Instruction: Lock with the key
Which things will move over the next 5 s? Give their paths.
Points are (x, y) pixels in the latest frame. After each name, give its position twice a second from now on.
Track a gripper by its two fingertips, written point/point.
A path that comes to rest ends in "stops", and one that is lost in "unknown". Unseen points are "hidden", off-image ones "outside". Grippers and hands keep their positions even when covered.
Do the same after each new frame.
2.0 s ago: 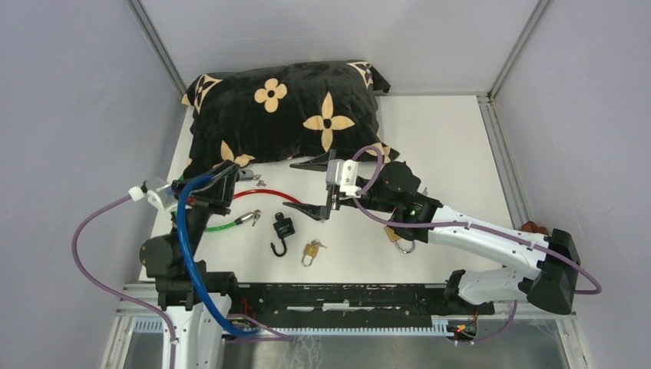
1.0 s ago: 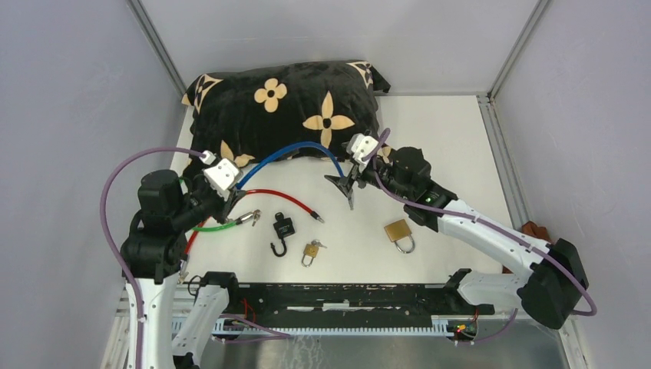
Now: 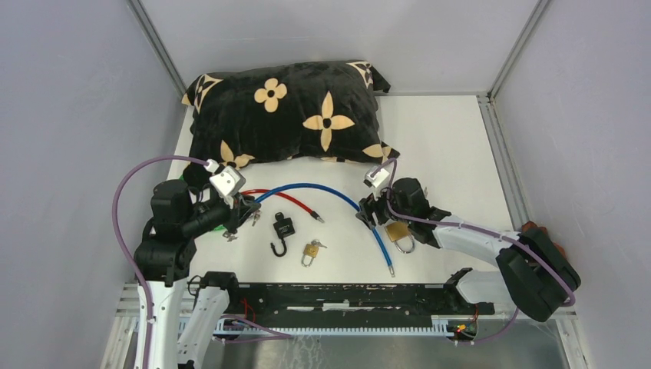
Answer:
blue cable lock: (317, 210) (313, 229) (310, 228) (313, 226) (318, 221) (318, 216) (316, 214) (316, 212) (308, 192) (311, 173) (313, 161)
silver keys of blue lock: (230, 236) (247, 282) (238, 280) (240, 280) (247, 276) (254, 271) (254, 266) (253, 267) (267, 264) (296, 229) (312, 215)
robot's left gripper: (257, 200)/(260, 202) (260, 200)/(260, 200) (253, 191)/(267, 202) (254, 190)/(270, 204) (287, 196)/(296, 216) (296, 205)/(296, 207) (291, 205)/(291, 206) (289, 204)/(290, 206) (293, 200)/(297, 209) (296, 201)/(302, 212) (298, 201)/(304, 214)
robot's right gripper: (358, 214)/(371, 200) (359, 235)/(372, 221) (330, 218)/(340, 199) (331, 208)/(331, 208) (340, 197)/(340, 197) (341, 202)/(348, 182) (359, 210)/(372, 194) (379, 222)/(379, 222) (360, 174)/(361, 172) (350, 147)/(351, 145) (350, 127)/(352, 124)

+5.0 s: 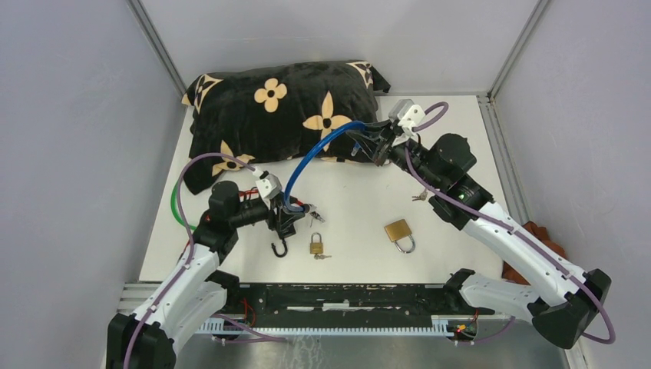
blue cable lock: (313, 161) (312, 153) (313, 147) (309, 148) (303, 149) (288, 160) (254, 205) (237, 209) (226, 206) (213, 202) (198, 208)
silver keys of blue lock: (312, 215) (317, 212) (301, 216) (302, 214) (304, 212) (310, 211) hidden (276, 196) (278, 199) (266, 201) (268, 202)
robot's left gripper: (298, 200)/(305, 213) (303, 198)/(309, 210) (304, 195)/(307, 200) (301, 196)/(307, 203) (300, 197)/(303, 200) (296, 179)/(297, 181) (250, 196)/(252, 199) (238, 195)/(241, 198) (233, 191)/(235, 194) (217, 185)/(219, 188) (216, 178)/(217, 181)
robot's right gripper: (350, 127)/(352, 124) (351, 117)/(353, 115) (353, 114)/(355, 112) (345, 118)/(347, 116) (339, 117)/(341, 115) (326, 128)/(328, 126) (275, 163)/(276, 159) (258, 169)/(259, 165) (255, 170)/(255, 166) (241, 174)/(241, 170) (238, 197)/(237, 183)

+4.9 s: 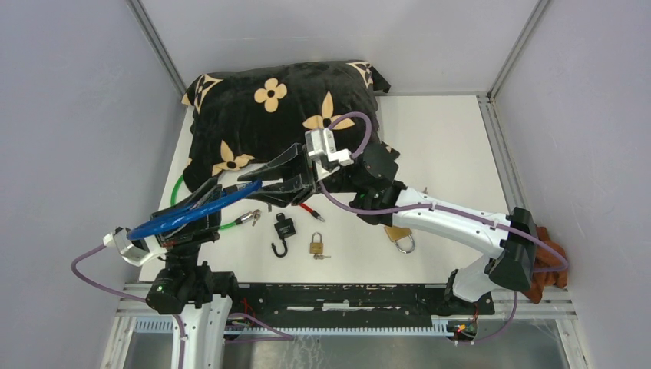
blue cable lock: (198, 210) (199, 192) (194, 194) (189, 202) (190, 212) (193, 209) (193, 206) (189, 205) (186, 212) (186, 206) (184, 200)
silver keys of blue lock: (267, 204) (268, 187) (262, 186) (260, 184) (267, 188) (267, 188) (265, 186) (258, 188) (254, 192) (262, 191) (261, 189)
robot's left gripper: (214, 178)/(216, 181) (222, 176)/(224, 178) (223, 176)/(225, 178) (215, 180)/(217, 183) (218, 183)/(220, 185) (220, 182)/(222, 184) (221, 180)/(223, 183) (223, 179)/(228, 188) (229, 182)/(231, 186) (229, 177)/(231, 181) (229, 176)/(231, 180)
robot's right gripper: (239, 193)/(238, 180) (242, 211)/(240, 179) (253, 186)/(253, 175) (243, 177)/(243, 177) (243, 212)/(237, 185) (252, 202)/(247, 167) (249, 191)/(247, 177) (247, 192)/(245, 184) (239, 197)/(237, 187) (283, 204)/(289, 172) (263, 207)/(274, 192)

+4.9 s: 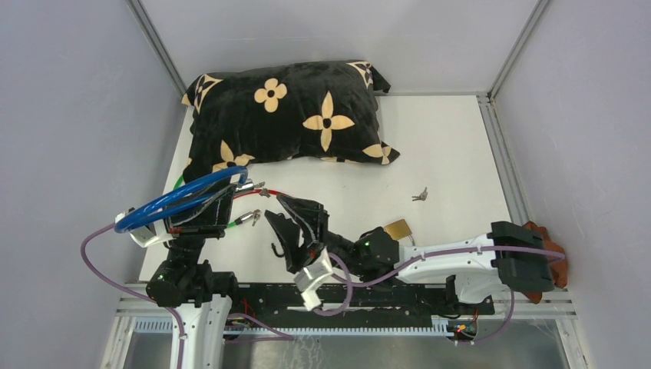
blue cable lock: (184, 200) (184, 200) (182, 202) (182, 200) (181, 198) (190, 197) (199, 198) (201, 201) (200, 200) (195, 186) (187, 168)
robot's left gripper: (229, 176)/(231, 180) (229, 175)/(231, 180) (229, 175)/(231, 179) (228, 175)/(231, 179) (228, 174)/(230, 178) (230, 174)/(233, 178) (239, 178)/(241, 182) (241, 179)/(243, 184) (242, 181)/(244, 185) (239, 171)/(240, 175) (236, 168)/(237, 171)
robot's right gripper: (266, 210)/(277, 194) (255, 194)/(263, 185) (254, 186)/(259, 182) (256, 183)/(260, 180) (256, 181)/(257, 180) (251, 182)/(252, 180) (264, 199)/(265, 162) (268, 196)/(268, 177) (266, 188)/(266, 187) (310, 171)/(316, 154) (281, 176)/(284, 180)

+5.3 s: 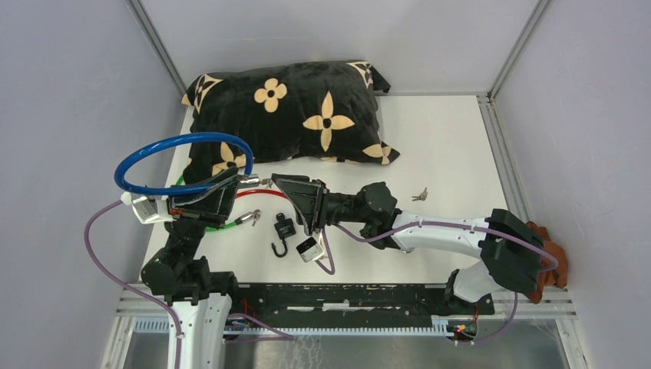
blue cable lock: (187, 166) (187, 165) (185, 164) (189, 183) (190, 183) (190, 180) (191, 181) (193, 182) (195, 179) (196, 178) (192, 181)
silver keys of blue lock: (267, 183) (267, 188) (267, 189) (270, 198) (269, 196) (267, 191) (267, 190) (270, 192) stops
robot's left gripper: (236, 167)/(237, 170) (236, 167)/(237, 170) (236, 168)/(237, 171) (240, 179)/(241, 184) stops
robot's right gripper: (272, 178)/(275, 182) (264, 181)/(266, 184) (263, 184)/(264, 185) (270, 198)/(270, 198) (262, 208)/(262, 207) (259, 202)/(259, 201) (264, 191)/(264, 189) (283, 199)/(286, 186) (288, 206)/(292, 187) (250, 175)/(257, 140) (238, 172)/(238, 171)

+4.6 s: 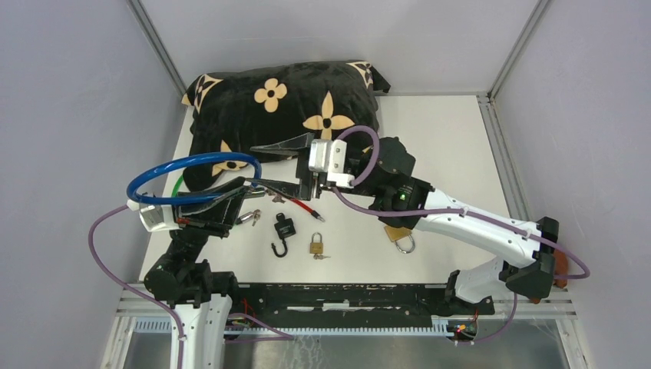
blue cable lock: (196, 178) (190, 181) (192, 196) (192, 196) (193, 185) (194, 169) (195, 166) (196, 165) (196, 167) (208, 171) (286, 157)
silver keys of blue lock: (275, 196) (272, 195) (268, 193) (268, 193) (268, 192) (268, 192) (267, 193) (270, 193) (278, 189) (338, 177) (398, 164)
robot's left gripper: (243, 178)/(245, 181) (241, 177)/(243, 181) (240, 182)/(242, 186) (240, 182)/(242, 186) (239, 181)/(241, 185) (239, 174)/(241, 178) (242, 174)/(243, 177) (243, 174)/(244, 177) (242, 174)/(244, 177) (241, 175)/(243, 178) (261, 172)/(265, 175)
robot's right gripper: (247, 175)/(251, 147) (238, 174)/(238, 171) (264, 201)/(263, 166) (269, 204)/(266, 181) (265, 194)/(265, 194) (264, 188)/(264, 186) (271, 190)/(273, 164) (268, 196)/(267, 175) (266, 187)/(266, 187) (333, 178)/(333, 178) (400, 161)/(400, 161)

